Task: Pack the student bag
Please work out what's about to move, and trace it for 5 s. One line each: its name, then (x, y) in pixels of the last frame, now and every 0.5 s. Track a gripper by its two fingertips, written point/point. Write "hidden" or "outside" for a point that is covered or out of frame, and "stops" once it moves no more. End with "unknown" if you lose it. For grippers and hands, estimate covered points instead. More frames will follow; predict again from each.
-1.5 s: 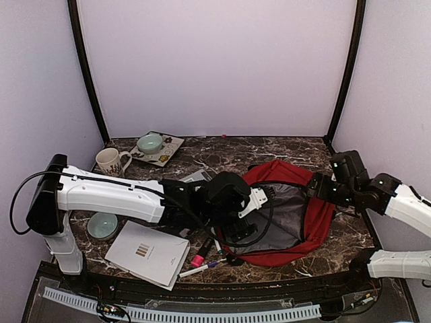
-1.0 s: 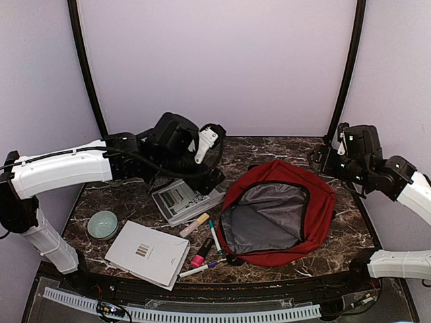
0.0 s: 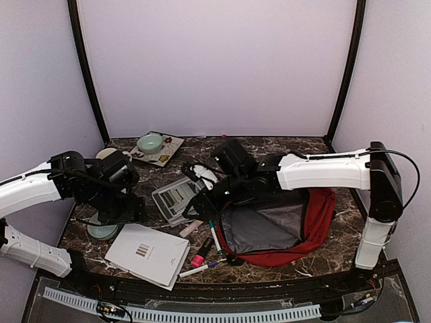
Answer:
white book: (148, 254) (147, 254) (146, 254) (144, 256) (144, 253) (153, 237) (169, 215) (194, 196) (212, 185) (216, 187) (218, 187)
robot's left gripper: (123, 221)/(147, 218) (119, 220)/(146, 216) (120, 219)/(148, 216) (119, 219)/(147, 215) (120, 218)/(146, 214) (123, 190)/(148, 188) (117, 147)/(142, 145) (147, 141)/(166, 133) (173, 157)/(185, 149) (179, 160)/(190, 157) (178, 161)/(189, 161)
robot's right gripper: (185, 215)/(198, 201) (178, 236)/(189, 224) (182, 243)/(187, 236) (177, 246)/(180, 242) (176, 244)/(176, 244) (185, 223)/(185, 222) (208, 201)/(208, 200) (244, 185)/(244, 185) (260, 183)/(261, 182) (262, 185)/(263, 184) (267, 182)/(268, 181)

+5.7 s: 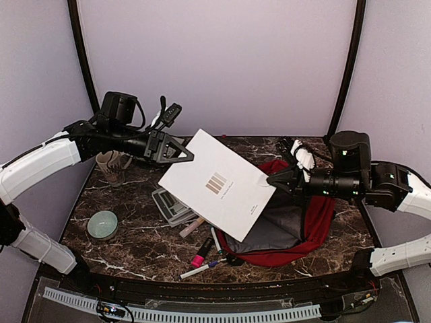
white book: (218, 185) (215, 194) (214, 205) (205, 219) (202, 219) (204, 222) (208, 224) (212, 223) (223, 225) (240, 229) (248, 222)
robot's left gripper: (192, 159)/(193, 158) (189, 172)/(191, 170) (187, 178)/(189, 176) (183, 196)/(186, 196) (178, 197)/(181, 195) (181, 199)/(185, 198) (185, 204)/(189, 202) (188, 201)/(192, 199) (195, 208)/(199, 205) (214, 215)/(219, 212) (216, 206)/(220, 201)
robot's right gripper: (268, 179)/(269, 178) (266, 183)/(284, 161) (280, 174)/(304, 162) (275, 198)/(296, 187) (277, 198)/(299, 182) (275, 189)/(293, 176) (279, 191)/(286, 185) (279, 186)/(279, 186) (283, 170)/(283, 170) (289, 166)/(289, 166) (291, 166)/(291, 166)

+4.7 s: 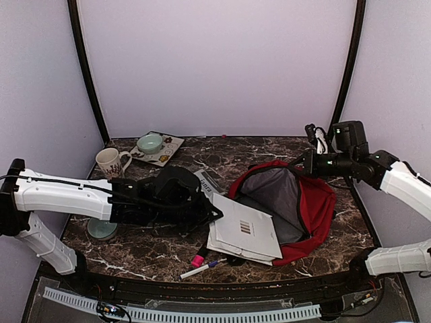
white book: (243, 229) (252, 217) (258, 210) (266, 204) (272, 197) (275, 192) (276, 196) (277, 199) (276, 202) (273, 204) (271, 205)
red backpack: (277, 213) (277, 212) (278, 211) (282, 208) (284, 205) (284, 203) stops
robot's left gripper: (216, 217)/(221, 213) (222, 205)/(225, 200) (233, 210)/(235, 204) (239, 207)/(242, 201) (250, 196)/(253, 191) (253, 191)/(256, 186) (262, 192)/(265, 187) (258, 207)/(276, 186) (247, 215)/(271, 197) (223, 211)/(253, 197) (157, 197)/(189, 189)
robot's right gripper: (289, 166)/(289, 166) (294, 164)/(294, 164) (295, 154)/(295, 154) (293, 158)/(293, 158) (297, 153)/(297, 153) (293, 159)/(293, 159) (292, 159)/(292, 159) (294, 158)/(294, 158) (297, 175)/(297, 175) (303, 180)/(303, 180) (304, 177)/(308, 179)

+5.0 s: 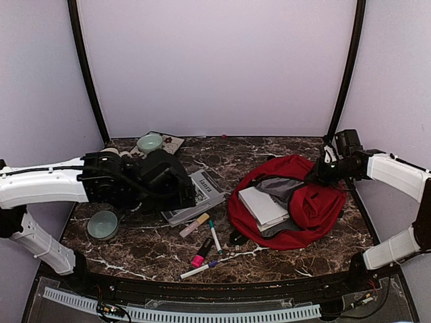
grey ianra magazine: (189, 196) (189, 196) (189, 196) (189, 196) (189, 196) (194, 194) (195, 182) (199, 163) (201, 150) (200, 136) (198, 126)
robot's left gripper: (162, 199)/(195, 193) (128, 194)/(155, 185) (129, 204)/(152, 195) (134, 209)/(156, 199) (152, 214)/(169, 201) (167, 208)/(176, 199) (171, 204)/(178, 196) (171, 185)/(182, 170) (168, 171)/(175, 156) (169, 160)/(172, 147) (174, 138)/(173, 132)
robot's right gripper: (305, 177)/(307, 179) (301, 150)/(312, 157) (267, 143)/(279, 148) (225, 158)/(235, 160) (214, 179)/(223, 181) (213, 180)/(218, 184) (215, 163)/(216, 163) (218, 141)/(219, 141) (228, 130)/(228, 130) (231, 112)/(231, 112) (230, 109)/(230, 110)

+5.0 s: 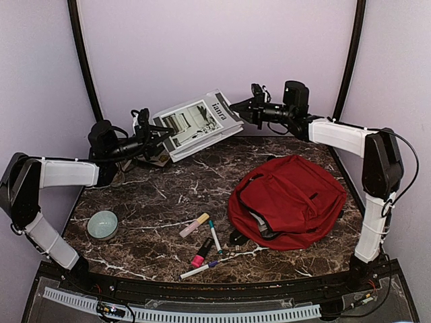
grey ianra magazine: (198, 125) (193, 124) (193, 143) (191, 166) (177, 165) (179, 166) (183, 167) (197, 184) (210, 205) (223, 204) (236, 200)
robot's left gripper: (174, 138)/(173, 132) (170, 134)/(170, 133) (170, 148)/(170, 147) (169, 169)/(169, 168) (156, 168)/(157, 167) (153, 168)/(154, 167) (164, 169)/(165, 167) (178, 185)/(179, 184) (189, 208)/(191, 207) (214, 209)/(215, 207) (229, 202)/(230, 201)
robot's right gripper: (230, 109)/(230, 110) (235, 98)/(244, 114) (236, 154)/(256, 152) (243, 187)/(264, 171) (248, 207)/(269, 192) (252, 219)/(270, 205) (265, 196)/(265, 196) (270, 183)/(270, 183) (267, 180)/(267, 180) (271, 166)/(271, 166) (269, 162)/(270, 162)

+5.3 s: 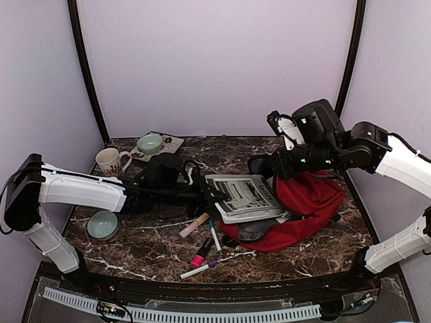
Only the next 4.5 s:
white book: (273, 201) (273, 201) (273, 201) (279, 198) (288, 197) (288, 198) hidden hidden hidden hidden
grey ianra magazine: (244, 198) (246, 192) (265, 189) (283, 183) (292, 186) (290, 192) hidden hidden hidden hidden
red backpack: (282, 204) (278, 203) (273, 202) (277, 199) (282, 199) (282, 202) stops
robot's left gripper: (225, 199)/(226, 197) (229, 189)/(230, 187) (248, 191)/(249, 190) (268, 184)/(269, 183) (277, 191)/(282, 183) (248, 189)/(264, 177) (212, 167)/(228, 162) (227, 160)/(239, 158) (232, 154)/(242, 153) (245, 156)/(254, 160)
robot's right gripper: (269, 162)/(269, 162) (265, 157)/(265, 156) (266, 152)/(267, 152) (277, 150)/(278, 150) (301, 158)/(301, 158) (288, 174)/(288, 174) (268, 211)/(268, 211) (255, 213)/(264, 210) (272, 161)/(290, 163) (269, 152)/(285, 159)

